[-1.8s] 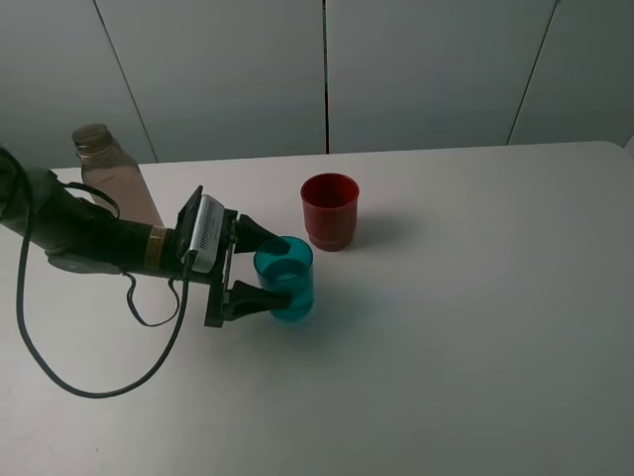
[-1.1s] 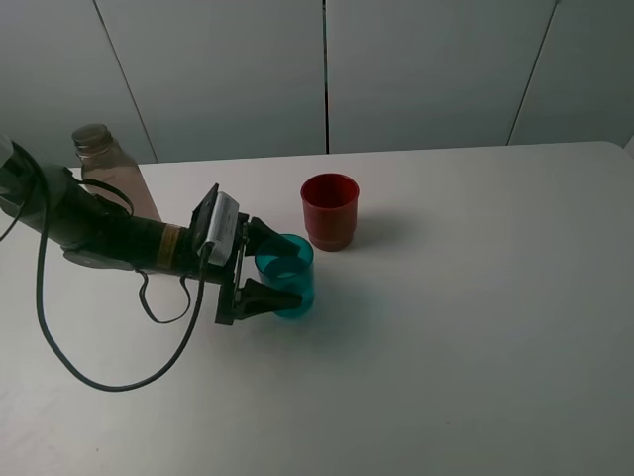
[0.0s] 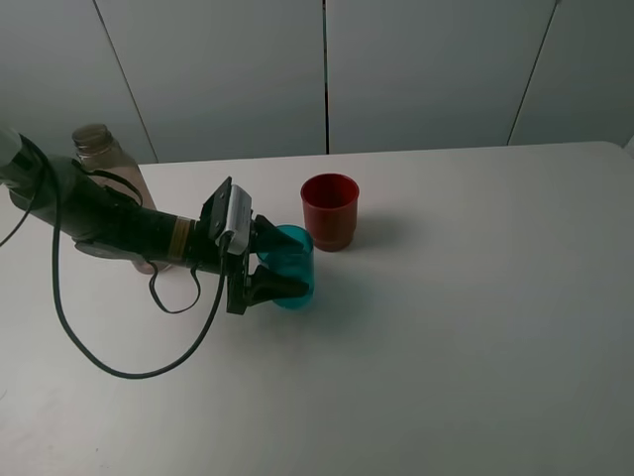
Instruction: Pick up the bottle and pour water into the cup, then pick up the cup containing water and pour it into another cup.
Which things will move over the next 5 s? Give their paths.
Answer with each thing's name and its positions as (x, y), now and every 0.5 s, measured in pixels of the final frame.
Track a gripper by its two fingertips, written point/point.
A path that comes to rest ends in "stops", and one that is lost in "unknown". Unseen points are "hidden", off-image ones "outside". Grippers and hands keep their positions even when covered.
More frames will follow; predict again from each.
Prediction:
teal translucent cup: (286, 267) (283, 254) (280, 236) (274, 196) (284, 132) (285, 103) (287, 110) (290, 111) (308, 123) stops
black two-finger gripper: (304, 247)/(309, 289) (300, 235)/(308, 276) (294, 216)/(306, 256) (286, 175)/(302, 214) (293, 113)/(316, 149) (290, 87)/(311, 127) (293, 95)/(306, 143) (292, 96)/(305, 145) (310, 99)/(321, 158) (313, 100)/(319, 158) (316, 102)/(318, 159)

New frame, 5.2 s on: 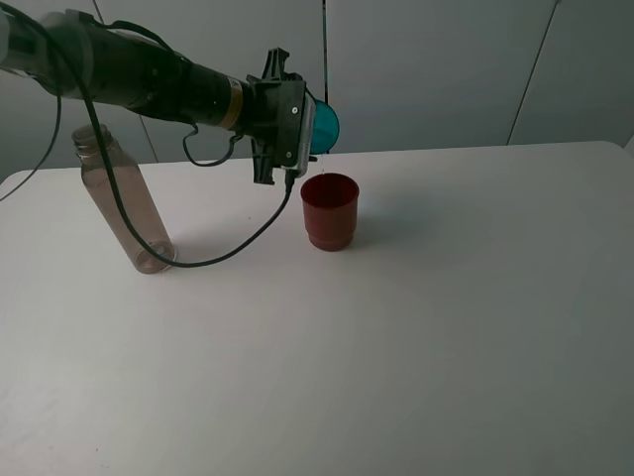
teal translucent cup: (311, 127) (310, 129) (308, 130) (310, 134) (315, 138) (318, 139) (321, 140) (320, 140) (320, 141) (324, 144) (324, 145)
black two-finger gripper: (317, 102)/(317, 160) (322, 106)/(310, 160) (323, 108)/(304, 161) (326, 111)/(302, 163) (332, 114)/(304, 166) (337, 115)/(306, 165) (340, 116)/(307, 165) (342, 117)/(306, 165) (343, 118)/(305, 165) (348, 120)/(306, 166) (350, 123)/(304, 164)

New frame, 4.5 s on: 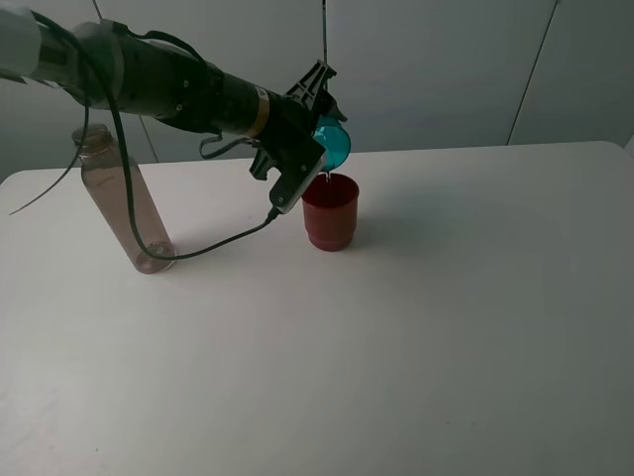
teal translucent cup: (324, 144) (324, 145) (324, 145) (326, 142) (330, 136) (333, 130) (323, 138) (310, 168) (295, 214) (291, 245) (295, 264)
black two-finger gripper: (348, 120)/(306, 166) (350, 122)/(304, 164) (352, 125)/(301, 162) (354, 121)/(307, 163) (355, 112)/(319, 165) (356, 104)/(330, 167) (334, 117)/(339, 174) (318, 150)/(334, 203) (306, 198)/(320, 246) (308, 228)/(315, 277) (313, 246)/(318, 294)

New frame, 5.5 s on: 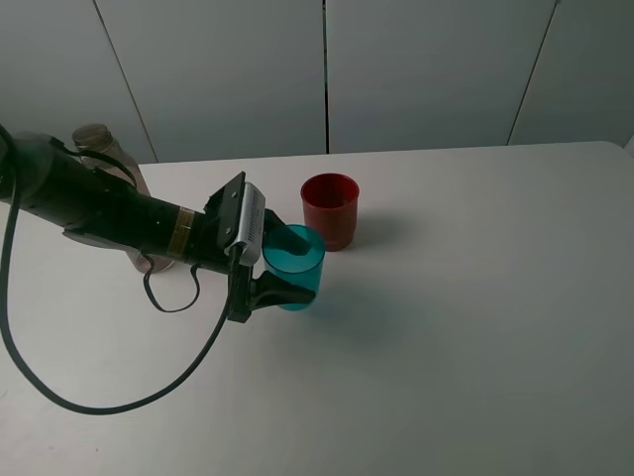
teal translucent cup: (293, 267) (279, 284) (278, 278) (286, 265) (292, 257) (290, 259) (284, 267) (278, 274) (278, 275) (277, 276) (283, 268)
black two-finger gripper: (310, 247)/(316, 296) (311, 246)/(315, 297) (309, 192)/(322, 248) (299, 125)/(326, 183) outside outside outside outside outside outside outside

